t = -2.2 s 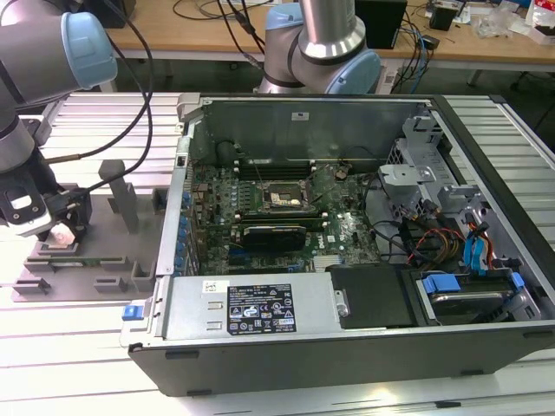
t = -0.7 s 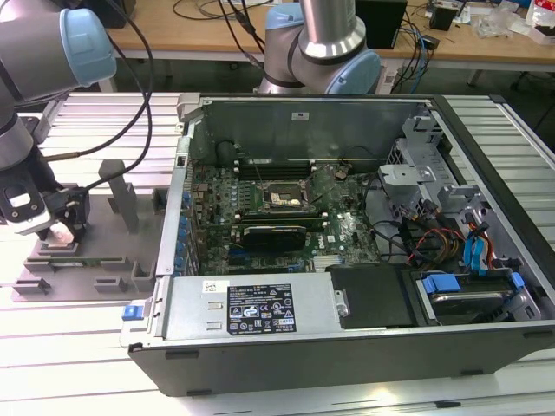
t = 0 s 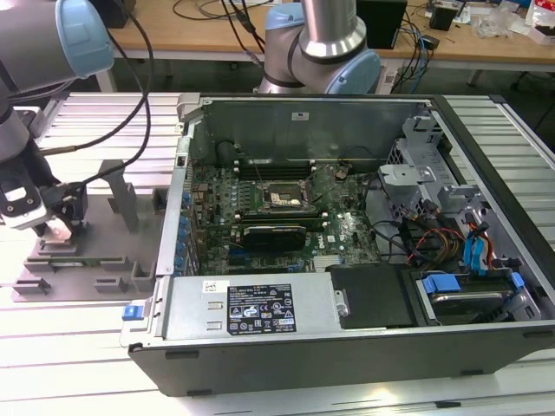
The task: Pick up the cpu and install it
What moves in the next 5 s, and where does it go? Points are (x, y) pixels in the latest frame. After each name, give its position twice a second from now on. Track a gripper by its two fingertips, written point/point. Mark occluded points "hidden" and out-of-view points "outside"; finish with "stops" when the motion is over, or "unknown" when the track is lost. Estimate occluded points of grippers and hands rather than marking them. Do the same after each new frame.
square silver CPU: (55, 231) (52, 226) (49, 222) (49, 222) (49, 221) (48, 219) (45, 216) (42, 212) (39, 208) (36, 204) (32, 199)
gripper: (81, 233)/(52, 234) (78, 229)/(49, 230) (76, 225)/(46, 226) (76, 225)/(46, 226) (76, 225)/(46, 226) (74, 222)/(44, 223) (72, 218)/(41, 219) (69, 215)/(38, 216) (67, 211)/(36, 212) (64, 207)/(32, 208) (61, 202)/(29, 203)

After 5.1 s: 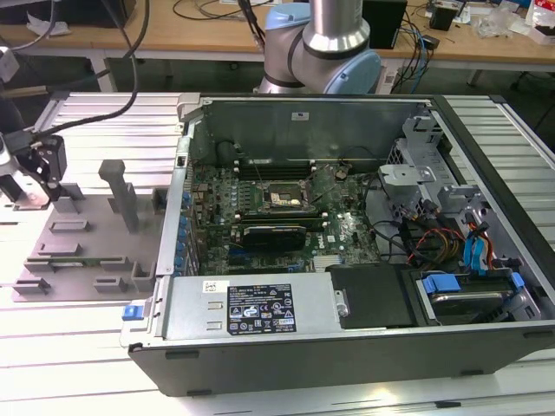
square silver CPU: (31, 198) (28, 193) (24, 187) (20, 180) (13, 171) (8, 162) (3, 149) (0, 136) stops
gripper: (61, 201)/(28, 202) (58, 196)/(25, 197) (55, 191)/(21, 192) (52, 186)/(18, 187) (47, 177)/(12, 177) (41, 166)/(5, 167) (35, 155)/outside (29, 144)/outside (28, 142)/outside (32, 142)/outside (38, 142)/outside

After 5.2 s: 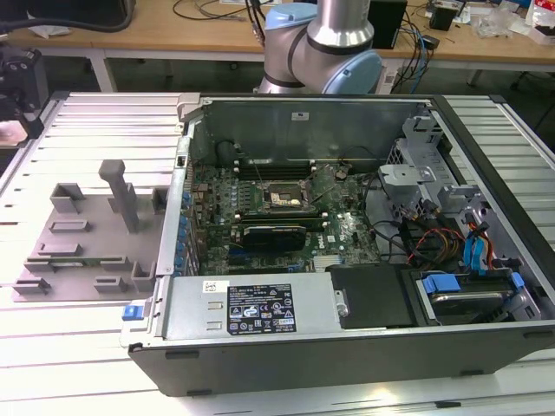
square silver CPU: (6, 133) (15, 133) (30, 133) (46, 133) (62, 133) (78, 133) (92, 133) (105, 133) (119, 133) (134, 133) (155, 133)
gripper: (42, 142)/(3, 142) (50, 142)/(12, 142) (65, 142)/(27, 142) (79, 142)/(41, 142) (92, 141)/(55, 142) (107, 141)/(69, 141) (119, 141)/(81, 141) (133, 141)/(96, 141) (146, 141)/(110, 141) (157, 140)/(121, 141) (177, 140)/(141, 141)

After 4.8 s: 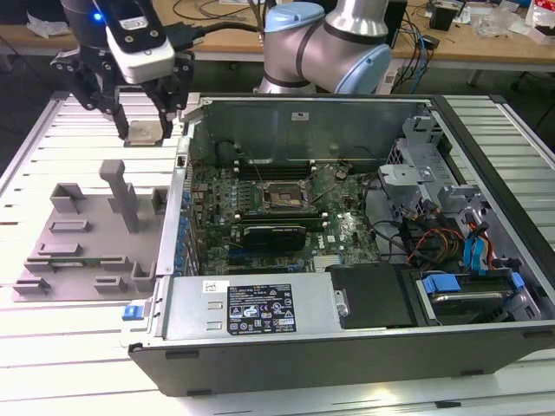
square silver CPU: (144, 133) (165, 132) (179, 132) (195, 132) (208, 132) (225, 132) (248, 132) (269, 132) (286, 132) (288, 136) (289, 140)
gripper: (169, 140)/(133, 141) (187, 140)/(152, 140) (200, 140)/(164, 140) (214, 140)/(179, 140) (227, 139)/(192, 140) (244, 139)/(209, 139) (266, 139)/(232, 139) (285, 138)/(251, 139) (302, 138)/(268, 139) (304, 140)/(270, 140) (304, 144)/(271, 144)

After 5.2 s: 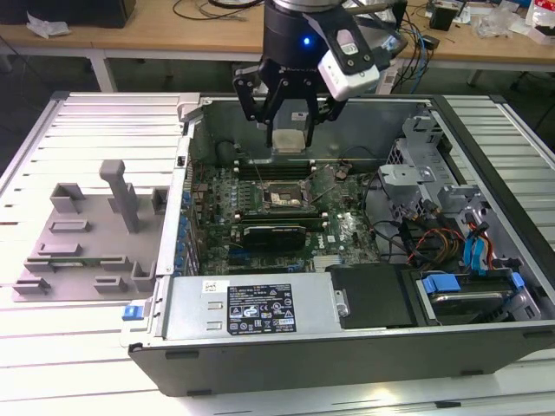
square silver CPU: (289, 141) (288, 147) (288, 152) (287, 154) (288, 155) (288, 157) (289, 158) (290, 159) (290, 161) stops
gripper: (304, 145)/(271, 146) (302, 154)/(271, 154) (302, 157)/(271, 157) (302, 159)/(270, 160) (304, 163)/(273, 163) (305, 162)/(275, 163) (303, 162)/(274, 163) (302, 162)/(274, 163) (302, 163)/(275, 164) (304, 166)/(277, 168) (303, 168)/(277, 169)

